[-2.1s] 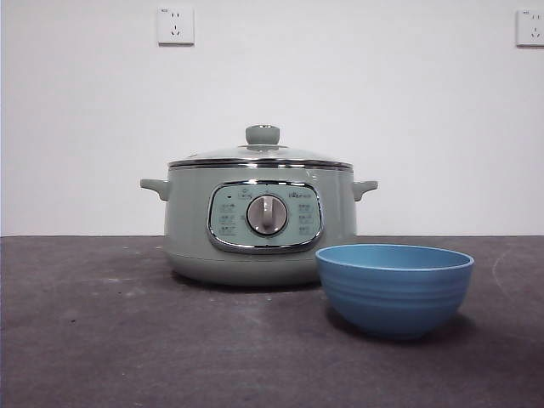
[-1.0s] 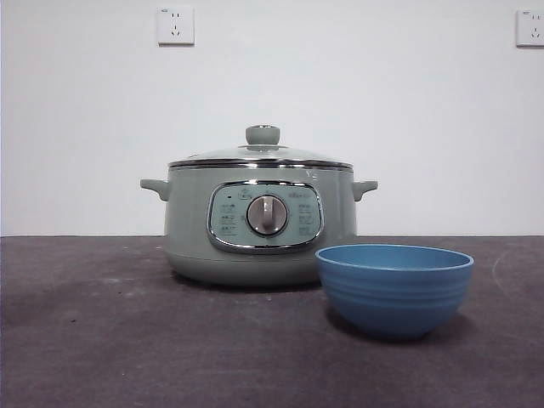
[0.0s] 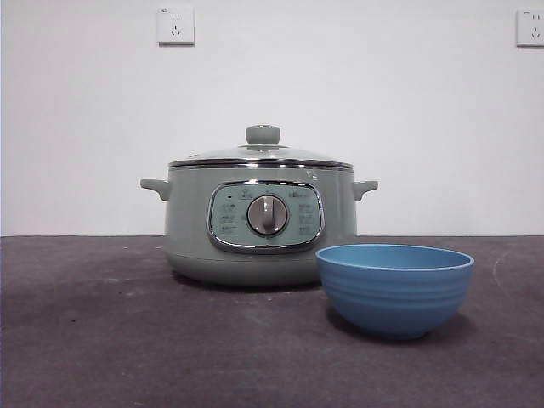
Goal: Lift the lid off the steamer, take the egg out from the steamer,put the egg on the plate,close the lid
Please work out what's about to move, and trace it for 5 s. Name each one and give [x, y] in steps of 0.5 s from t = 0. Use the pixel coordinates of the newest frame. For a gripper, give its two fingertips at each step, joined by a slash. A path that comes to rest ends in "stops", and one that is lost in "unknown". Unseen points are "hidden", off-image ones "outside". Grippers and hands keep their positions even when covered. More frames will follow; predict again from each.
glass lid with green knob: [261, 152] [261, 152] [261, 152] [261, 152] [261, 152] [261, 152] [261, 152] [261, 152] [253, 125] [241, 86] hidden
left gripper: outside outside outside outside [213, 67]/[260, 45] [234, 116]/[282, 105] [249, 143]/[290, 142] [254, 143]/[283, 142] [246, 110]/[276, 108] [235, 65]/[266, 61] outside

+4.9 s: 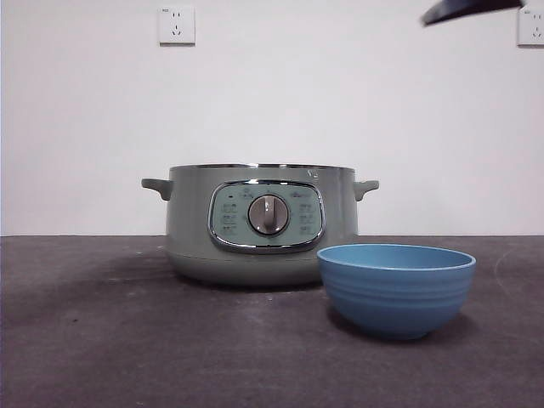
brown egg: hidden hidden hidden hidden hidden hidden hidden [385, 174] [385, 241] hidden hidden
right gripper: [374, 0]/[422, 22] [290, 40]/[346, 73] [234, 170]/[284, 170] [238, 205]/[280, 203] [239, 221]/[271, 220] [263, 137]/[295, 137] [322, 41]/[357, 42] [343, 154]/[380, 152] [346, 251]/[384, 249] [350, 293]/[387, 291] [345, 298]/[392, 298]

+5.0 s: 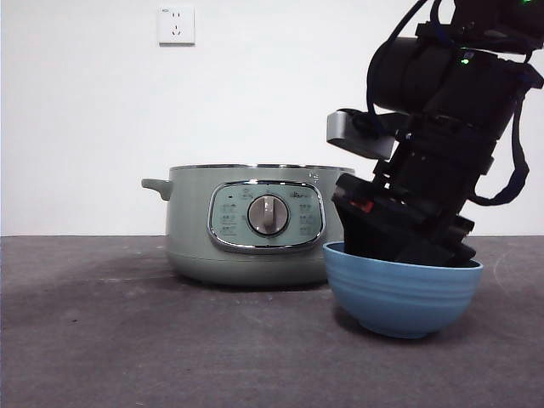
glass lid with green knob: hidden hidden [171, 3] [225, 66] [251, 117] [256, 143] [257, 148] [257, 150] [258, 150] [260, 151] [263, 152]
left gripper: outside outside outside [218, 45]/[254, 38] [245, 98]/[276, 95] [251, 127]/[280, 126] [252, 137]/[281, 135] [252, 140]/[281, 139] [253, 140]/[282, 139] [256, 142]/[285, 141] [256, 144]/[286, 143]
right gripper: [345, 298]/[392, 298] [332, 173]/[382, 187] outside outside outside outside outside outside outside outside outside

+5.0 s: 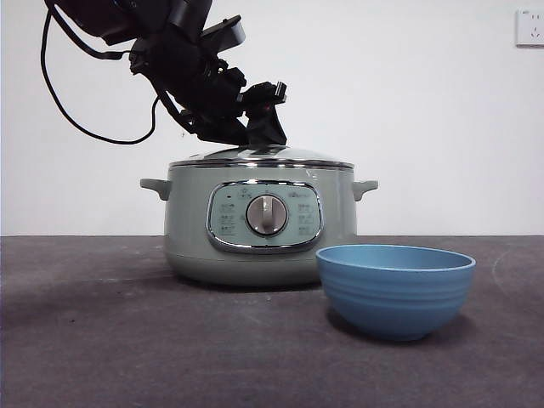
left gripper: [257, 144]/[286, 143] [247, 144]/[292, 141] [226, 93]/[278, 81] outside outside outside outside outside outside outside outside

